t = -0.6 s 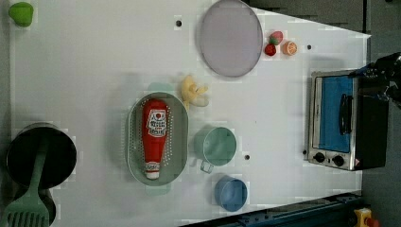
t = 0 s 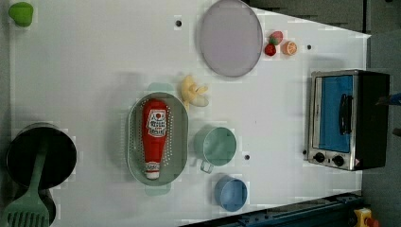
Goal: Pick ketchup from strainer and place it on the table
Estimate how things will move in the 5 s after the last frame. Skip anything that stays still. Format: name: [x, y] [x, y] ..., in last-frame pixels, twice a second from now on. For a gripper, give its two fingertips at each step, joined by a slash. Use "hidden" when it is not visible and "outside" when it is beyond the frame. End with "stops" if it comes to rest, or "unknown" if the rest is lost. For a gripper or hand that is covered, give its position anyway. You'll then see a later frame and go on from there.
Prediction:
red ketchup bottle: [154, 136] [154, 136] [154, 136] [154, 136] [154, 136] [154, 136] [155, 135] [158, 136] [183, 136] [227, 108] [287, 79]
black robot gripper: [376, 102]/[393, 132] [291, 121]/[299, 129] [224, 137]/[229, 138] [180, 149]/[188, 153] [157, 151]/[166, 155] [145, 150]/[158, 153] [144, 142]/[159, 144] [147, 136]/[163, 137] [170, 134]/[186, 135] [214, 105]/[231, 104] [276, 75]/[292, 73]

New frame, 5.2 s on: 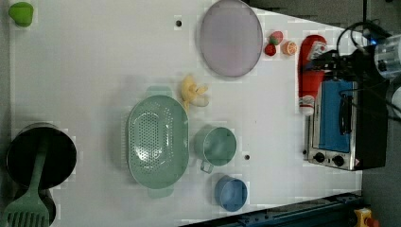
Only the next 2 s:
red ketchup bottle: [311, 71] [319, 84] [280, 107] [267, 110] [261, 112]
black robot gripper: [303, 67]/[317, 65] [312, 79]/[325, 79] [273, 103]/[287, 104] [263, 103]/[276, 106] [258, 103]/[271, 107]

